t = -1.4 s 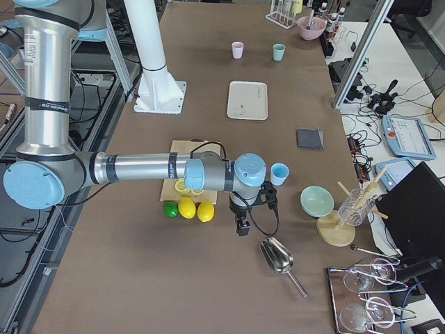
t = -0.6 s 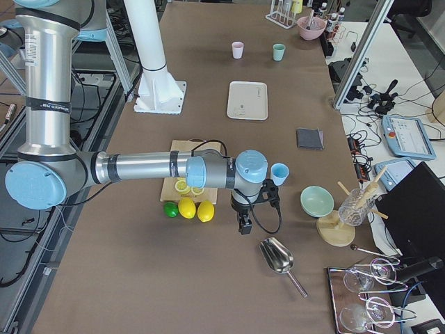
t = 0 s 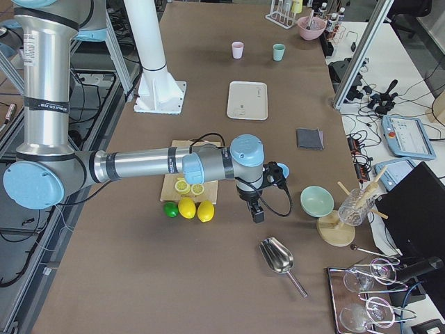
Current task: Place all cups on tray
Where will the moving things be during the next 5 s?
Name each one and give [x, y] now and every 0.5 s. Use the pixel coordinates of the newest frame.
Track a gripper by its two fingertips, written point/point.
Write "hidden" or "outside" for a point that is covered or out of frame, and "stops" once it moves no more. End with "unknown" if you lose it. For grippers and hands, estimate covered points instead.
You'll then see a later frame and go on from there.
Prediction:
green cup: [279, 52] [279, 52] [279, 52] [279, 52] [279, 52] [279, 52] [278, 52] [278, 53] [277, 53] [274, 60] [270, 68]
robot's left gripper: outside outside outside outside [278, 3]/[275, 8] [282, 28]/[279, 35] [282, 36]/[279, 43] [278, 44]/[276, 49] [277, 49]/[277, 49] [278, 51]/[278, 51] [268, 68]/[268, 68]
robot's right gripper: [246, 197]/[256, 218] [254, 181]/[265, 202] [264, 169]/[275, 190] [270, 154]/[275, 175] [271, 142]/[274, 160] [269, 142]/[271, 160] stops

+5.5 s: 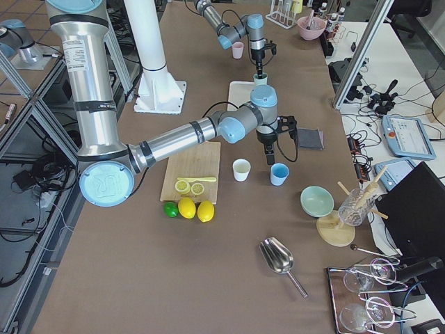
pink cup: [237, 50] [237, 50] [237, 50] [237, 50] [237, 50] [237, 50] [238, 51] [239, 53] [239, 64] [239, 74] [239, 80]
robot's left gripper: [260, 79]/[260, 79] [260, 75]/[260, 79] [262, 56]/[261, 62] [253, 36]/[250, 42] [248, 33]/[244, 39] [245, 37]/[241, 44] [241, 43]/[237, 48] [241, 49]/[241, 49] [245, 58]/[244, 58] [241, 72]/[240, 73] [243, 73]/[243, 76]

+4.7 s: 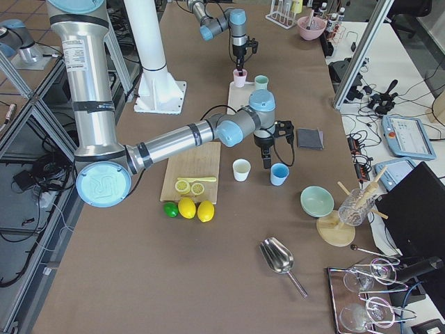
blue cup: [279, 174] [279, 174] [279, 174] [279, 174] [279, 173] [278, 152] [272, 128] [259, 104] stops
robot's left gripper: [241, 74]/[240, 75] [246, 68]/[245, 74] [261, 46]/[258, 52] [264, 40]/[260, 46] [264, 40]/[260, 46] [266, 36]/[262, 43] [268, 32]/[264, 39] stops
robot's right gripper: [265, 150]/[267, 167] [270, 152]/[272, 170] [279, 159]/[282, 176] [278, 171]/[281, 188] [277, 175]/[278, 182] [280, 164]/[280, 164] [271, 128]/[271, 129] [255, 107]/[255, 107] [259, 103]/[259, 105] [264, 97]/[262, 107] [259, 113]/[259, 127]

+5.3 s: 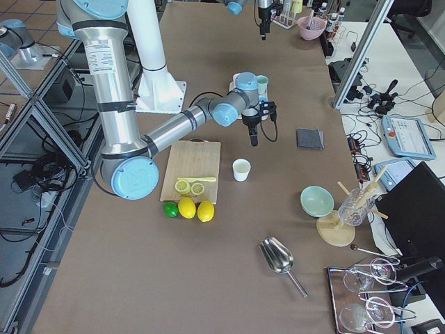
cream cup: [241, 170] [241, 170] [241, 170] [241, 170] [245, 157] [249, 142] [248, 125] [243, 108] stops
robot's left gripper: [267, 33]/[263, 40] [267, 33]/[263, 40] [267, 33]/[263, 40] [267, 33]/[264, 40] [267, 33]/[264, 40] [267, 34]/[263, 40] [267, 34]/[263, 41] [267, 34]/[263, 41] [267, 34]/[263, 41] [268, 20]/[264, 27] outside
robot's right gripper: [253, 130]/[255, 145] [245, 158]/[250, 174] [244, 166]/[247, 182] [244, 166]/[246, 181] [241, 169]/[243, 179] [248, 154]/[248, 155] [248, 118]/[248, 118] [243, 103]/[242, 106] [250, 96]/[248, 107] [268, 118]/[270, 132] [266, 165]/[273, 184]

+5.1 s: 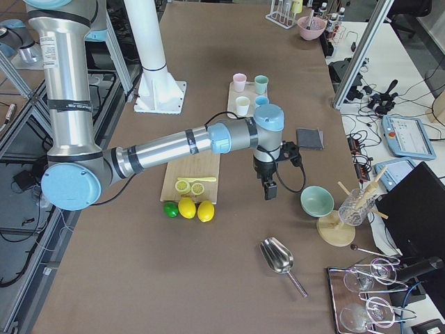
robot's right gripper: [260, 177]/[268, 196] [235, 210]/[237, 234] [232, 214]/[233, 239] [234, 219]/[236, 244] stops

